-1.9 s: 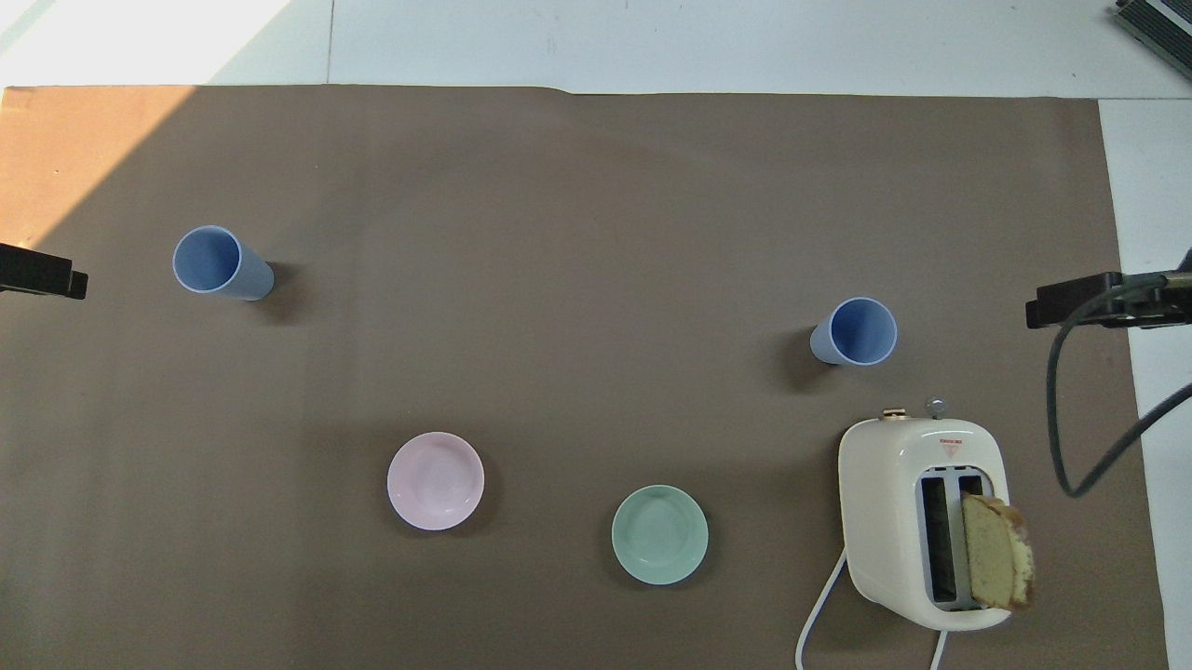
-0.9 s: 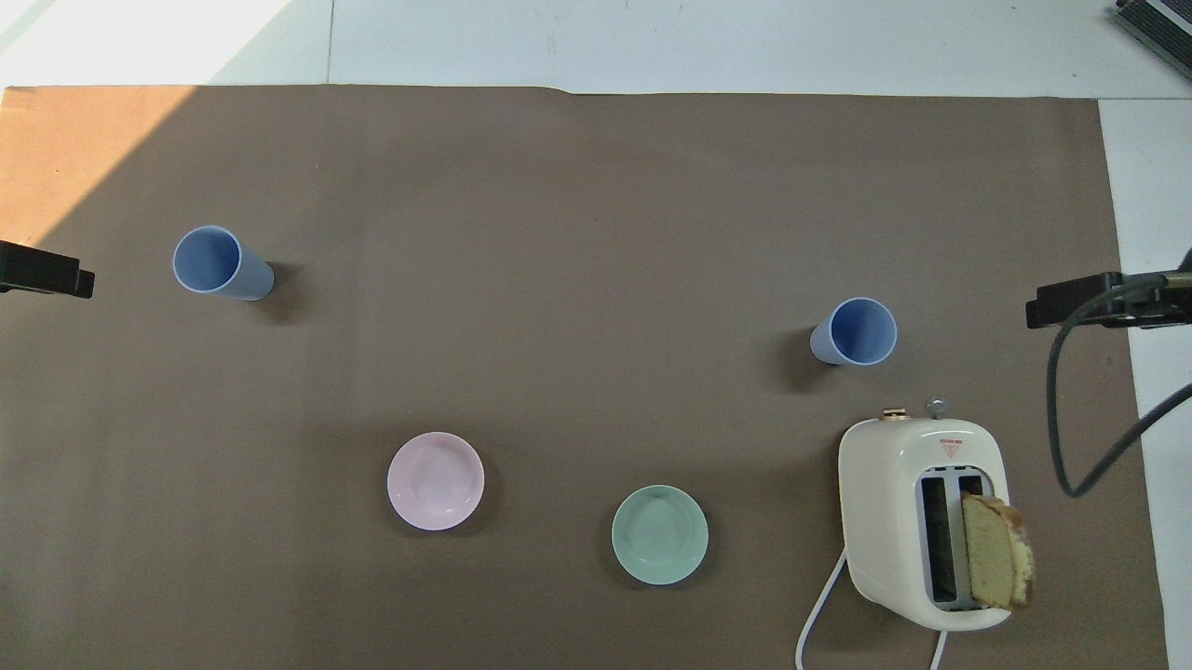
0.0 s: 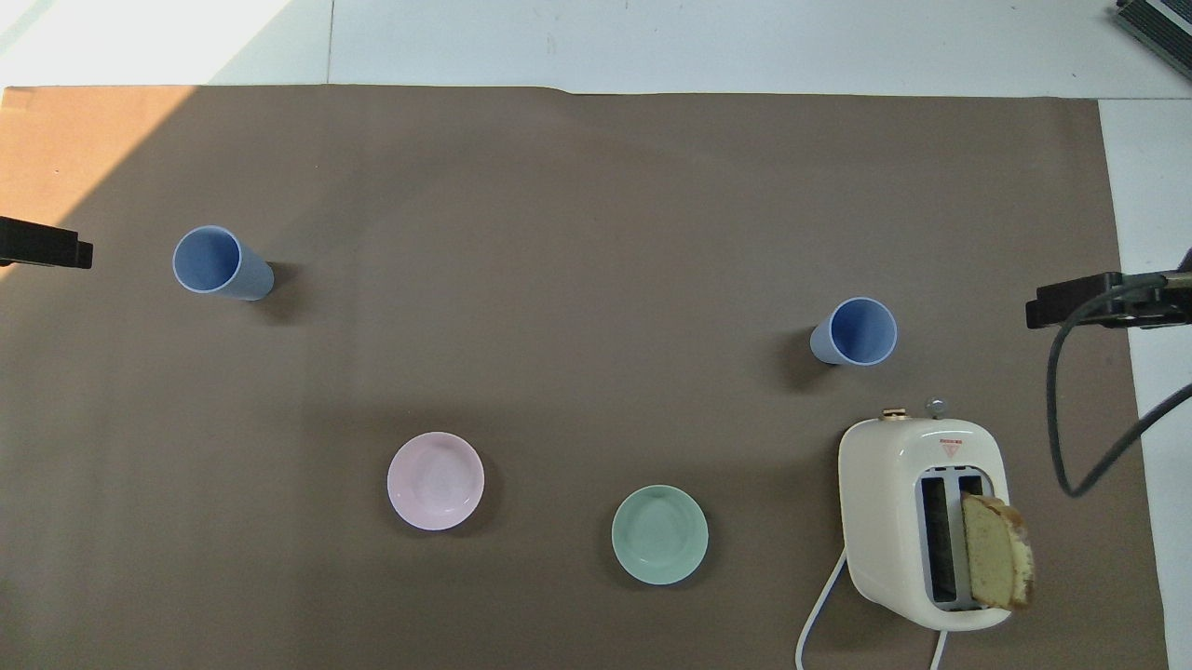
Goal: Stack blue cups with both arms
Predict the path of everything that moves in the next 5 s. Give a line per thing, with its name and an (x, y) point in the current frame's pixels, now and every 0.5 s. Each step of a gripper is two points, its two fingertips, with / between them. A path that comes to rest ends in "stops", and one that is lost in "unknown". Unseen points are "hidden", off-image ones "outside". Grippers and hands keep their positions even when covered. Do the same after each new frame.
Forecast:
blue cup: (222, 262) (222, 262) (222, 262) (222, 262) (222, 262) (224, 260) (263, 253) (374, 259) (504, 308) (539, 338) (540, 339)
robot's left gripper: (76, 254)/outside (97, 237)/outside (100, 230)/(6, 224) (162, 234)/(83, 231) (197, 249)/(133, 249) (193, 254)/(174, 254) (213, 247)/(210, 247) (355, 256)/(351, 256) (475, 300)/(471, 299) (524, 328)/(506, 327) (501, 301)/(432, 300)
robot's right gripper: (1142, 315)/(1036, 315) (1142, 315)/(1036, 315) (1142, 315)/(1036, 315) (1142, 315)/(1036, 315) (1142, 315)/(1036, 315) (1145, 313)/(1038, 312) (1161, 312)/(1054, 309) (1161, 312)/(1054, 309) (1157, 313)/(1051, 310) (1137, 324)/(1034, 322) (1065, 325)/(974, 323)

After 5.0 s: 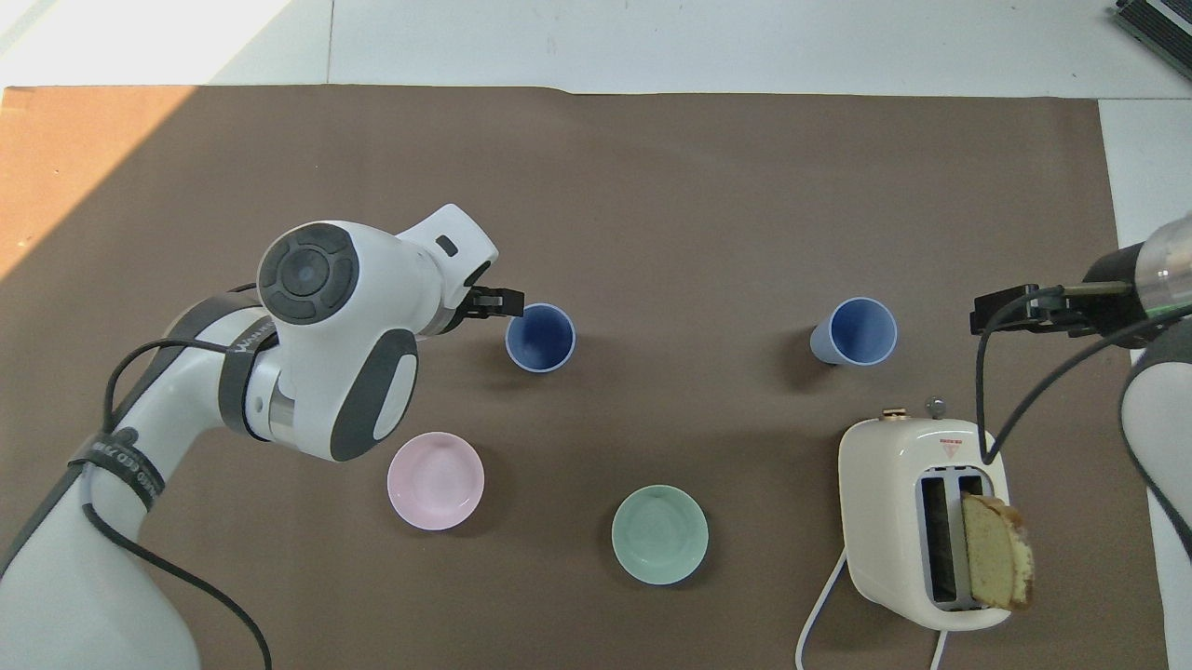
blue cup: (855, 333) (855, 333) (855, 332) (853, 327) (848, 306) (738, 278) (603, 280) (534, 305) (534, 310) (527, 331) (538, 337)
robot's left gripper: (506, 303)/(437, 302) (359, 276)/(283, 271) (210, 263)/(123, 257) (132, 261)/(36, 256) (129, 260)/(32, 257) (129, 263)/(33, 261) (129, 275)/(33, 274) (116, 287)/(15, 286) stops
robot's right gripper: (1071, 325)/(979, 323) (947, 316)/(875, 317) (905, 327)/(849, 329) (878, 328)/(874, 328) (880, 314)/(877, 315) (796, 275)/(792, 276) (641, 280)/(637, 280) (575, 308)/(570, 308) (574, 313)/(570, 313) (566, 334)/(562, 334) (582, 339)/(567, 339)

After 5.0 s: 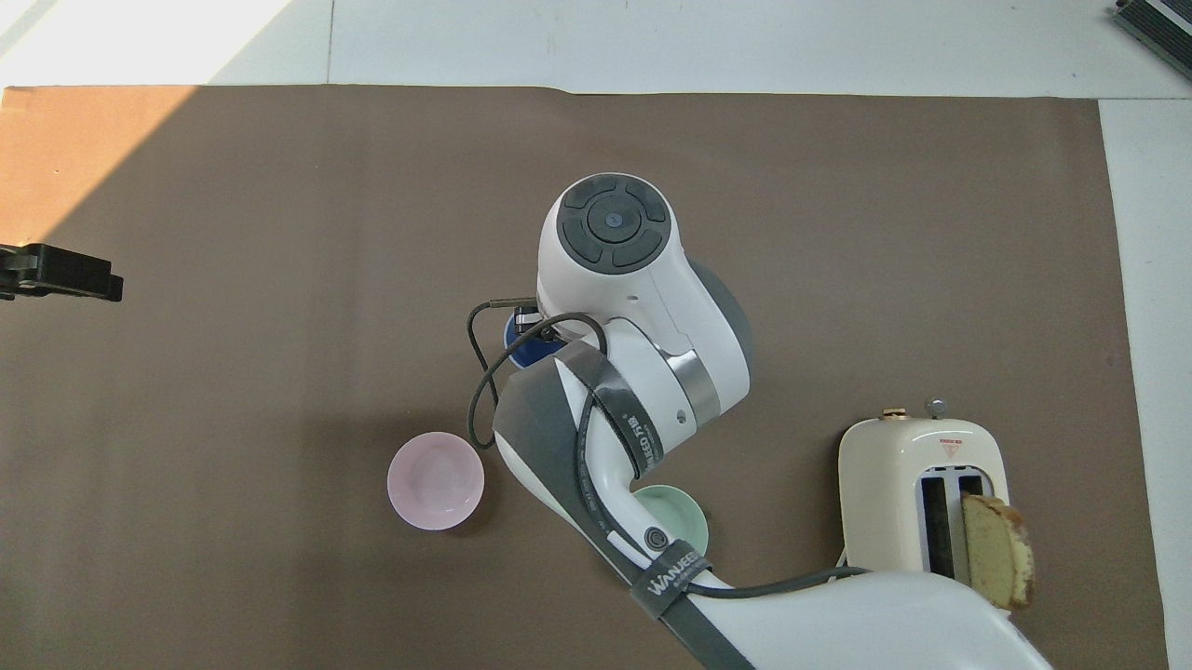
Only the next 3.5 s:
robot's right gripper: (580, 339)/(569, 339) (634, 319)/(563, 316) (880, 265)/(788, 273) (1041, 285)/(940, 297) (1124, 287)/(1019, 289) (1125, 311)/(1025, 310) (1116, 305)/(1017, 304) unknown

